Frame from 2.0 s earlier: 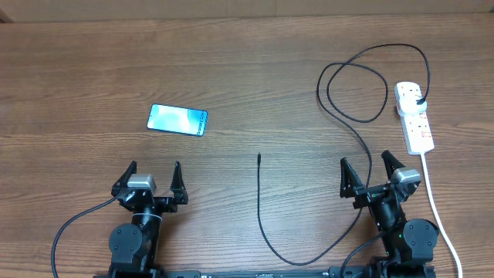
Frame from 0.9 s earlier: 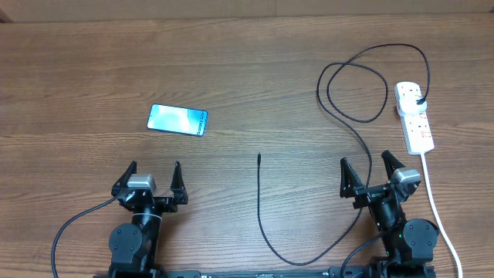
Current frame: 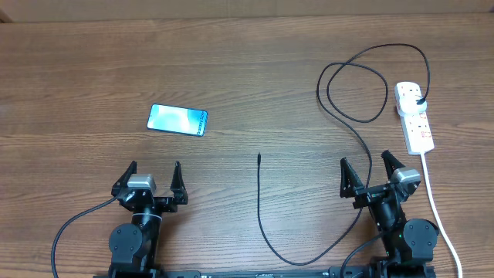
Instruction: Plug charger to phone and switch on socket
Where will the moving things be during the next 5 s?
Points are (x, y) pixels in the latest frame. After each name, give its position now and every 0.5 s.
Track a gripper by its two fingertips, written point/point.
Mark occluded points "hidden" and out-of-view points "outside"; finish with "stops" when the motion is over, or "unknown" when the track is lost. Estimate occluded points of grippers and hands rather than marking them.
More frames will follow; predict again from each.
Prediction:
robot's left gripper: (136, 164)/(177, 164) (136, 164)/(177, 164) (136, 164)/(177, 164) (136, 164)/(177, 164) (136, 164)/(177, 164) (138, 162)/(179, 163) (143, 160)/(186, 168) (139, 140)/(184, 150) (135, 99)/(180, 106) (145, 86)/(188, 91) (137, 97)/(174, 76)

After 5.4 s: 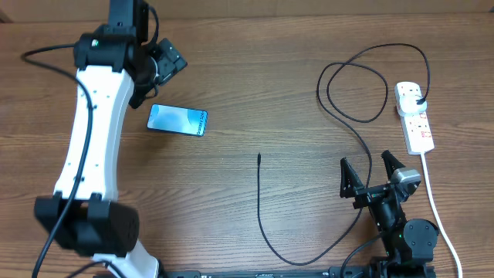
robot's left gripper: (145, 94)/(176, 67) (156, 105)/(184, 77) (164, 119)/(182, 86) (166, 128)/(182, 99) (163, 129)/(175, 100) (167, 131)/(178, 101) (171, 135)/(182, 106) stops

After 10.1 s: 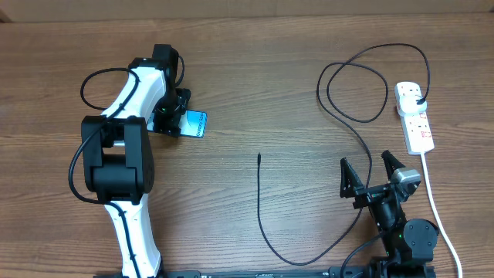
blue-screen smartphone: (176, 122) (176, 122) (176, 123) (176, 123) (176, 120) (179, 102) (206, 81) (233, 74) (238, 69) stops
robot's left gripper: (174, 137)/(181, 111) (174, 136)/(181, 112) (174, 135)/(181, 113) (174, 135)/(181, 113) (174, 135)/(181, 113) (172, 110)/(181, 87) (213, 93)/(220, 66) (233, 86)/(237, 55) (236, 81)/(239, 49) stops

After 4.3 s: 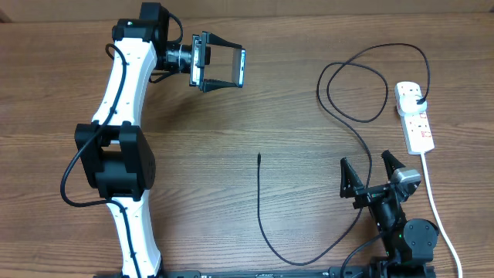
blue-screen smartphone: (239, 69) (239, 71) (239, 70) (239, 69) (239, 69) (233, 79) (227, 91) (229, 105) (230, 113) stops
robot's left gripper: (237, 80)/(240, 47) (237, 79)/(240, 47) (237, 79)/(240, 47) (237, 80)/(240, 47) (237, 80)/(240, 47) (236, 82)/(240, 51) (219, 108)/(230, 81) (220, 123)/(237, 100) (224, 125)/(241, 102) stops
robot's right gripper: (344, 160)/(382, 152) (345, 160)/(382, 152) (345, 160)/(382, 152) (345, 160)/(382, 152) (345, 160)/(382, 152) (345, 160)/(382, 152) (344, 160)/(382, 152) (345, 160)/(382, 152) (345, 158)/(383, 148) (362, 142)/(400, 141) (315, 107)/(334, 106)

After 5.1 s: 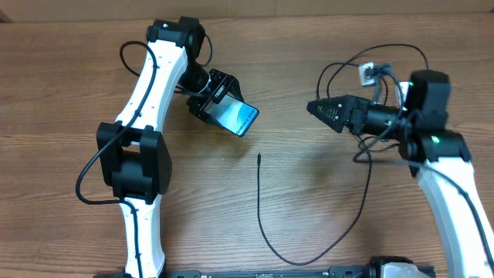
blue-screen smartphone: (230, 113) (230, 113) (232, 114) (240, 118) (246, 120) (253, 124) (260, 126) stops
robot's left gripper: (224, 125)/(241, 102) (225, 125)/(241, 102) (226, 126)/(240, 102) (237, 130)/(252, 107) (245, 133)/(261, 110) (251, 135)/(267, 112) (259, 138)/(275, 115) (260, 138)/(276, 115) (260, 138)/(276, 115) (260, 138)/(276, 115) (257, 140)/(278, 109)
robot's right gripper: (309, 107)/(322, 107) (301, 107)/(308, 118) (274, 111)/(291, 130) (255, 118)/(276, 135) (258, 116)/(277, 133) (261, 117)/(278, 130) (265, 120)/(277, 129) (269, 123)/(274, 127) (271, 124)/(273, 126) stops

